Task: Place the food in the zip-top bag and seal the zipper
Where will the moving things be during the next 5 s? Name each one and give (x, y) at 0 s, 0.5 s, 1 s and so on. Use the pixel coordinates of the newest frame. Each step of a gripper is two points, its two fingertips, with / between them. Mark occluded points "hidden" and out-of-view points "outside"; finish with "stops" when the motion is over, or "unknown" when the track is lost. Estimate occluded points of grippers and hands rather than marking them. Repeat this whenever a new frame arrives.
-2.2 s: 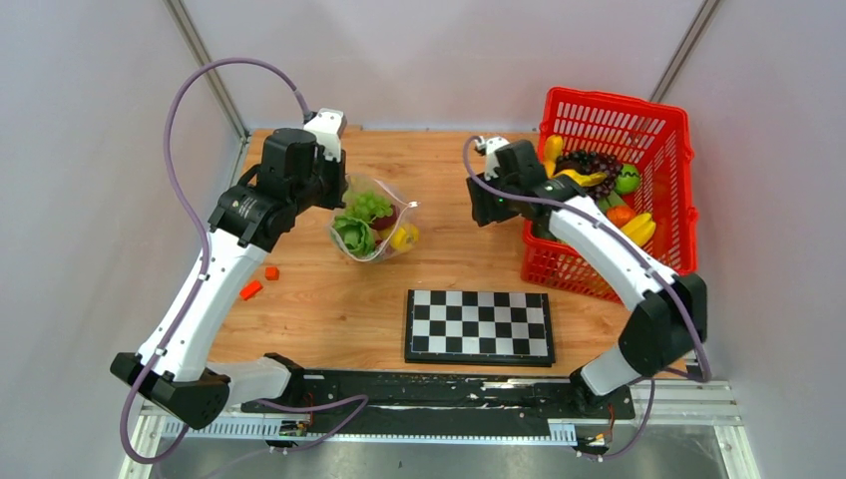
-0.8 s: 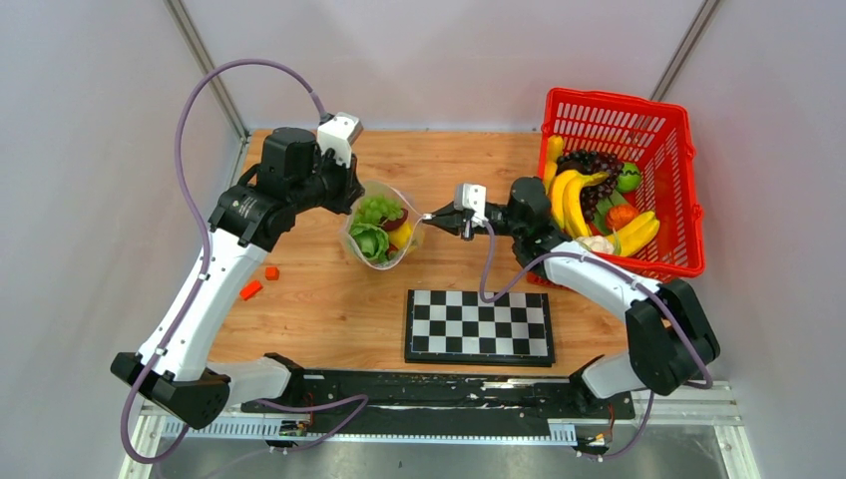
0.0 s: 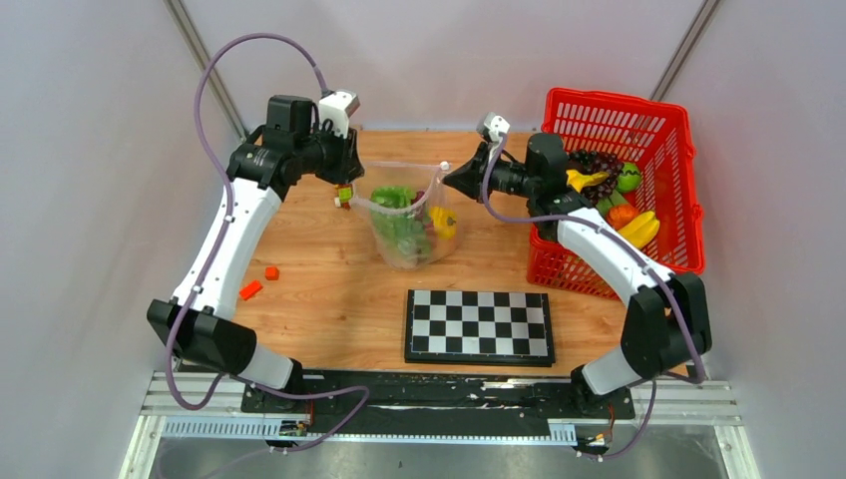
robot's left gripper: (355, 168)/(362, 171) (344, 154)/(374, 168) (345, 180)/(373, 195) (354, 186)/(367, 197) (359, 185)/(359, 185) (341, 174)/(341, 174) (338, 192)/(338, 192) (344, 188)/(344, 188) stops

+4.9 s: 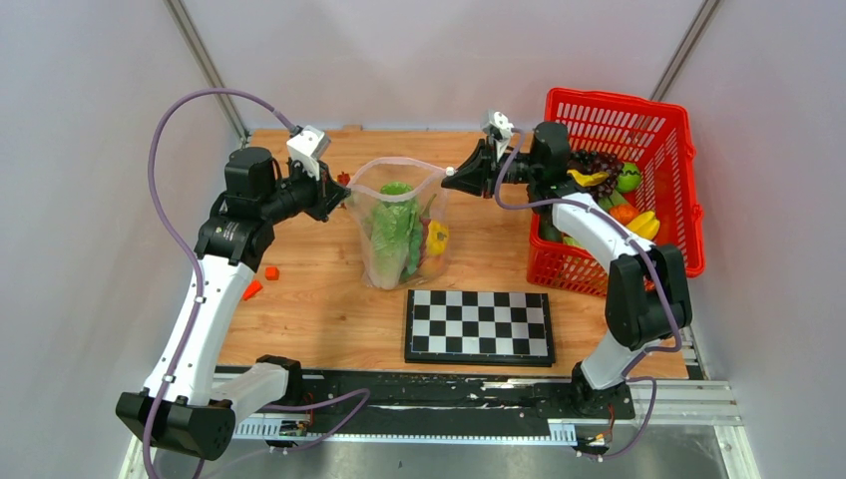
clear zip-top bag of vegetables: (399, 221) (402, 218) (407, 222) (402, 232) (401, 235) (400, 237) (400, 237) (401, 237) (400, 238) (403, 238) (407, 238)
robot's left gripper: (349, 190)/(349, 190) (334, 174)/(355, 186) (385, 137)/(403, 168) (426, 150)/(435, 182) (438, 174)/(440, 183) (435, 180)/(437, 197) (435, 185)/(436, 199) (437, 192)/(437, 192) (433, 193)/(433, 193) (423, 193)/(423, 193) (412, 195)/(412, 195)
robot's right gripper: (442, 181)/(442, 180) (439, 185)/(439, 184) (433, 192)/(433, 191) (428, 196)/(428, 195) (427, 199)/(427, 198) (426, 203)/(426, 201) (426, 200)/(426, 198) (427, 199)/(427, 198) (430, 198)/(430, 197) (432, 193)/(433, 192) (437, 191)/(437, 190)

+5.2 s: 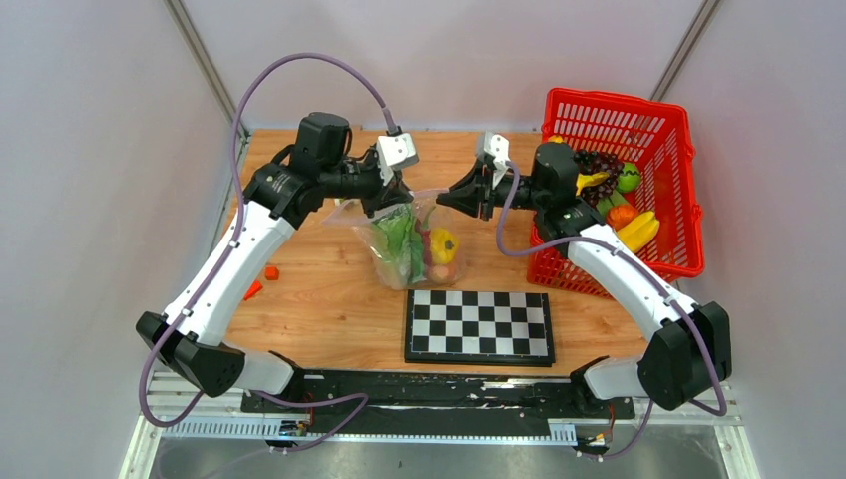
robot's left gripper: (411, 196)/(411, 196) (416, 199)/(416, 199) (416, 197)/(416, 197) (405, 197)/(405, 197) (393, 198)/(393, 198) (397, 203)/(397, 203) (400, 204)/(400, 204) (399, 204)/(399, 204) (391, 199)/(391, 199) (390, 200)/(390, 200) (399, 204)/(399, 204)
robot's right gripper: (437, 198)/(438, 194) (431, 201)/(432, 175) (422, 196)/(422, 194) (426, 189)/(426, 188) (431, 185)/(431, 183) (430, 202)/(432, 162) (413, 215)/(412, 196) (412, 202)/(412, 200) (420, 185)/(420, 184) (426, 186)/(427, 183) (409, 202)/(409, 182)

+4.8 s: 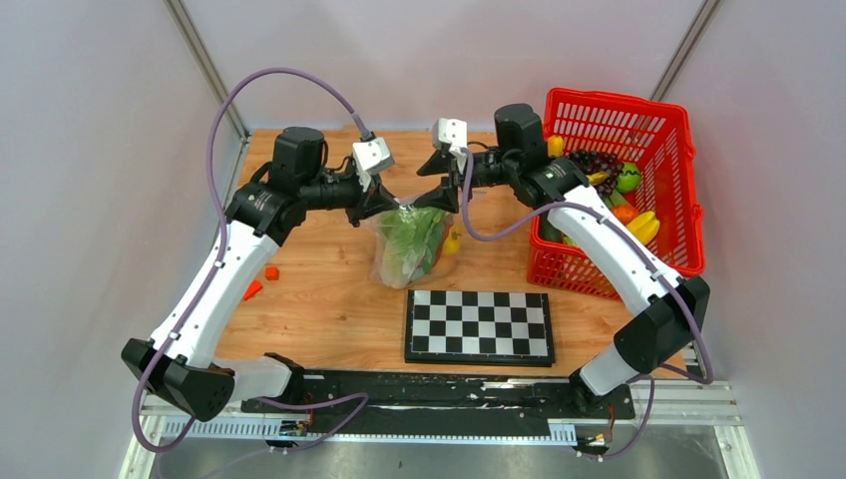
clear zip-top bag of vegetables: (414, 243) (415, 243) (419, 240) (421, 236) (422, 238) (423, 239) (423, 232) (431, 210) (431, 194) (433, 218) (432, 221)
robot's left gripper: (398, 204)/(398, 204) (398, 203)/(398, 203) (387, 201)/(387, 201) (375, 198)/(375, 198) (382, 200)/(382, 200) (384, 201)/(384, 201) (375, 193)/(376, 194) (347, 159)/(381, 184) (325, 160)/(365, 173) (321, 161)/(362, 170) (323, 169)/(362, 174)
robot's right gripper: (416, 200)/(417, 174) (407, 201)/(407, 199) (414, 192)/(414, 190) (418, 188)/(418, 186) (417, 199)/(419, 184) (409, 194)/(409, 193) (411, 184)/(411, 183) (427, 123)/(428, 122) (410, 222)/(410, 221) (405, 230)/(409, 219) (433, 200)/(444, 188)

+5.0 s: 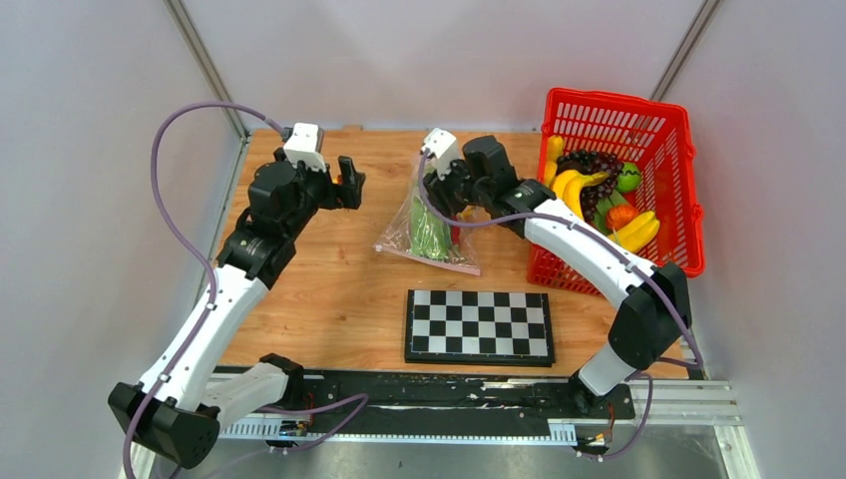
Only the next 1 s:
robot's left gripper: (322, 168)/(362, 174) (334, 178)/(371, 181) (328, 185)/(365, 183)
robot's right gripper: (430, 200)/(440, 188) (493, 207)/(508, 201) (471, 202)/(498, 187)

